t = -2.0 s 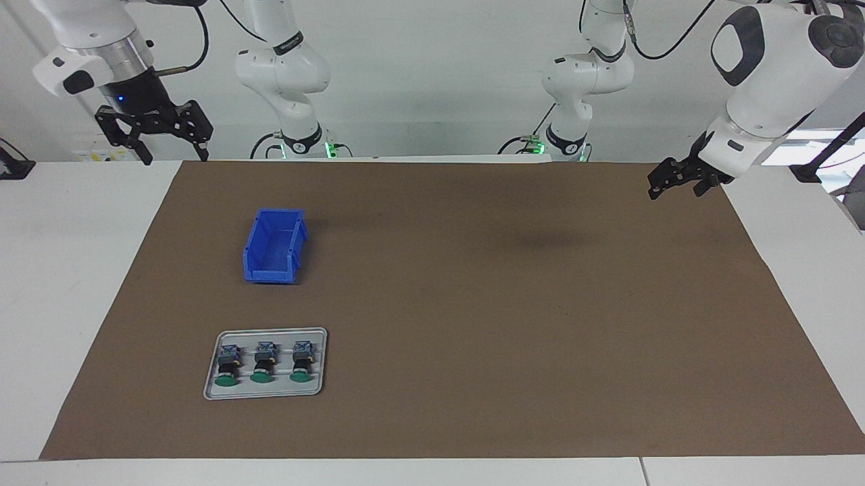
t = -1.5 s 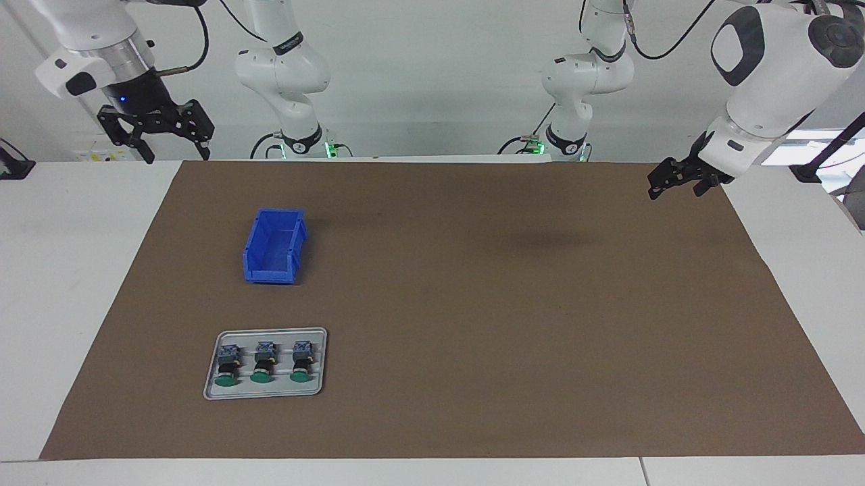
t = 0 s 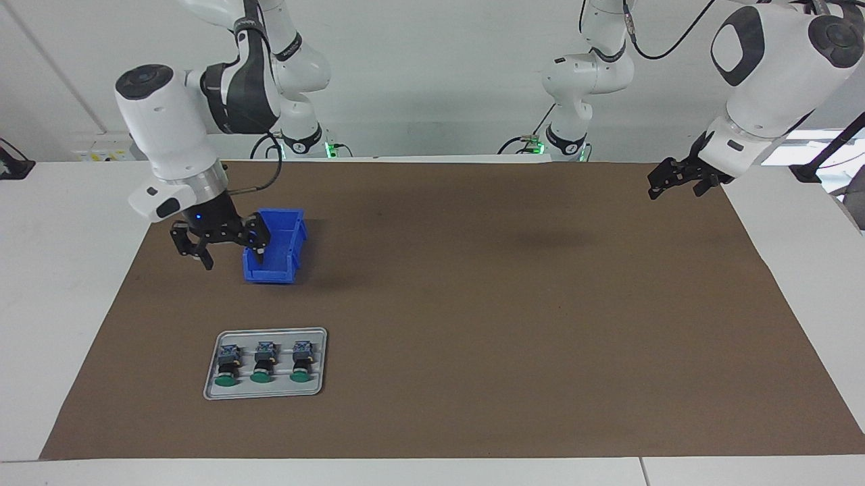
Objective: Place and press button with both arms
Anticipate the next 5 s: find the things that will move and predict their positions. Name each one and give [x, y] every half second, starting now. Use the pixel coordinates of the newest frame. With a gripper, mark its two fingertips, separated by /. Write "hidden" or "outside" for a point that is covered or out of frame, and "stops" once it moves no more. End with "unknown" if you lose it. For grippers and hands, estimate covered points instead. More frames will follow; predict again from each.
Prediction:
green push button: [301, 360] [301, 360] [301, 360] [301, 360] [301, 360] [301, 360] [301, 360] [302, 359] [303, 357] [301, 341] [297, 316]
robot's right gripper: [213, 267]/[260, 262] [253, 299]/[292, 297] [253, 316]/[294, 312] [271, 346]/[311, 341] [273, 356]/[312, 350] [277, 362]/[313, 355] [292, 367]/[327, 360] [296, 368]/[320, 363] [298, 366]/[316, 363] [282, 347]/[301, 344] [287, 328]/[305, 331]

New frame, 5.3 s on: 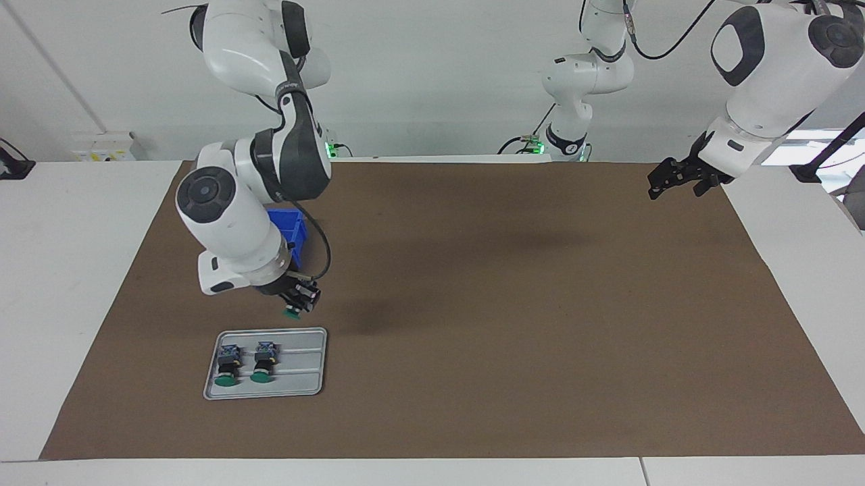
green push button: [295, 302] [329, 256] [376, 243] [411, 233] [429, 232] [430, 239] [431, 245] [431, 250] stops
robot's left gripper: [655, 195]/[697, 191] [655, 195]/[697, 191] [655, 195]/[697, 191] [655, 195]/[697, 191] [655, 195]/[697, 191] [655, 195]/[697, 191] [655, 195]/[697, 191] [655, 195]/[697, 191] [654, 195]/[696, 191] [654, 196]/[694, 189] [632, 204]/[661, 183]
robot's right gripper: [293, 295]/[309, 303] [327, 248]/[338, 262] [373, 232]/[381, 247] [413, 215]/[420, 230] [423, 227]/[429, 242] [424, 234]/[430, 248] [422, 243]/[426, 257] [428, 245]/[429, 259] [433, 250]/[434, 264] [427, 231]/[434, 261] [389, 225]/[407, 254]

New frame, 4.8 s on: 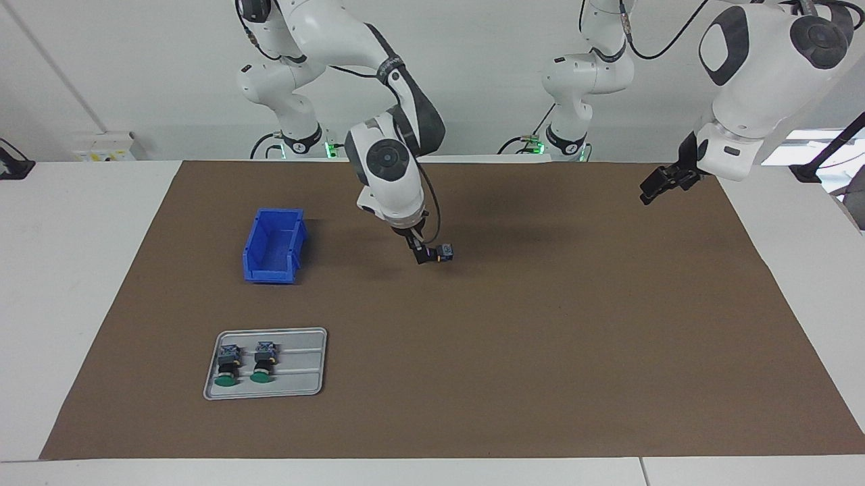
robot's left gripper: [648, 200]/[685, 186] [595, 216]/[610, 186] [511, 228]/[507, 194] [444, 249]/[438, 217] [431, 263]/[424, 233] [432, 264]/[426, 236] [433, 264]/[427, 240] [431, 261]/[428, 245] [429, 262]/[427, 251] [452, 267]/[449, 255] [434, 261]/[433, 249]
robot's right gripper: [409, 228]/[422, 258] [349, 237]/[375, 261] [273, 248]/[308, 260] [186, 209]/[227, 219] [184, 180]/[229, 188] [192, 180]/[240, 183] [193, 179]/[241, 181] [178, 177]/[224, 181] stops

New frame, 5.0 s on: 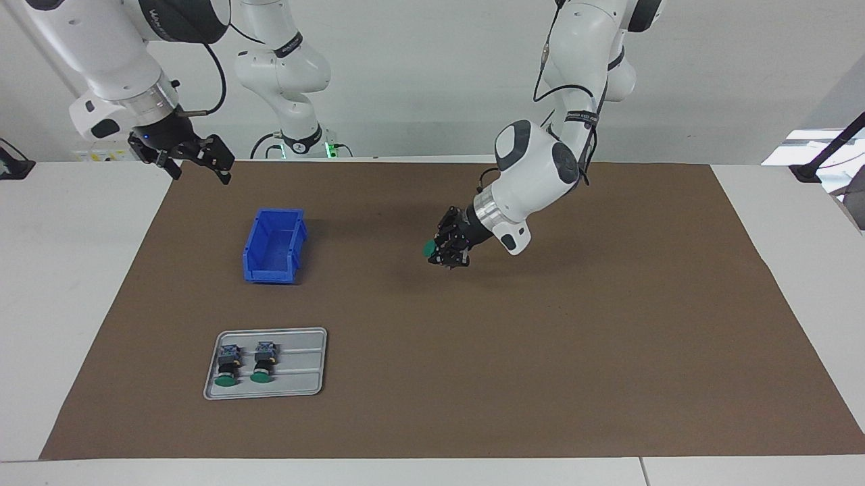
green push button: [438, 255] [443, 258] [440, 259] [434, 266] [441, 268] [441, 271] stops
robot's left gripper: [432, 261]/[432, 249] [439, 264]/[436, 252] [437, 265]/[434, 253] [428, 272]/[426, 259] [434, 272]/[433, 260] [435, 275]/[433, 263] [431, 277]/[430, 265] [437, 286]/[434, 257] [447, 285]/[444, 253] [479, 283]/[479, 252] [484, 267]/[496, 237]

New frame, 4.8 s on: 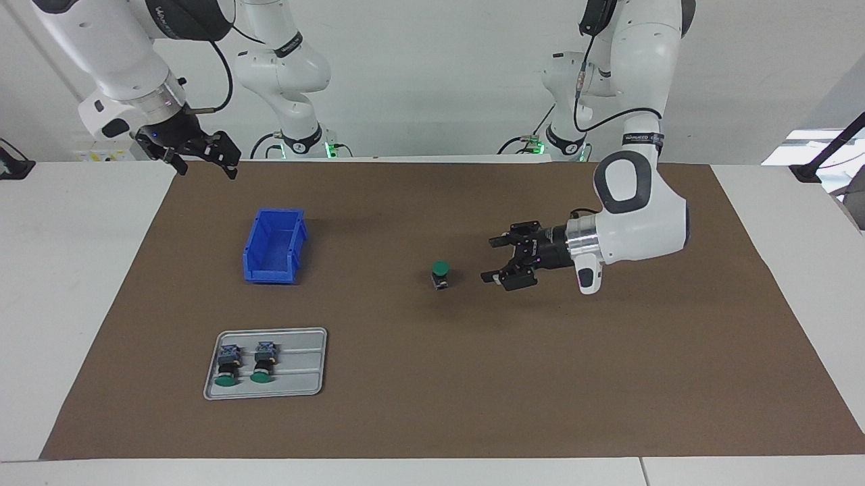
robot's left gripper: [485, 278]/[492, 246] [480, 256]/[499, 229] [446, 240]/[471, 227] [458, 243]/[459, 242] [444, 255]/[444, 255] [444, 263]/[444, 263] [443, 268]/[443, 268] [441, 269]/[441, 269] [442, 270]/[442, 270] [440, 269]/[450, 264] [471, 256]/[496, 242]

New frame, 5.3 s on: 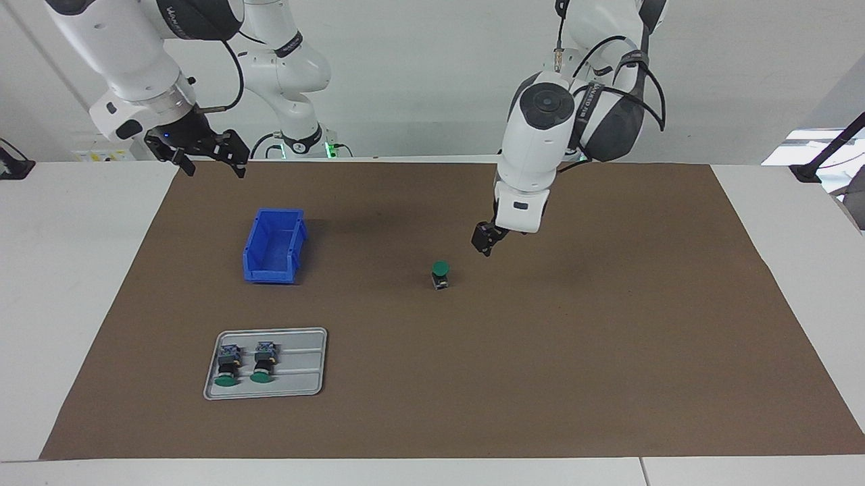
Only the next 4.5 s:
robot's left gripper: [493, 253]/[527, 233] [591, 240]/[629, 222] [627, 201]/[668, 190] [636, 189]/[678, 184] [643, 193]/[685, 191] [643, 198]/[685, 196] [650, 198]/[692, 196] stops
robot's right gripper: [197, 174]/[244, 176] [233, 205]/[278, 204] [314, 226]/[356, 226] [357, 244]/[396, 242] [402, 253]/[439, 249] [424, 270]/[459, 264] [418, 271]/[452, 266] [423, 278]/[455, 274] [419, 281]/[450, 277] [423, 276]/[455, 272]

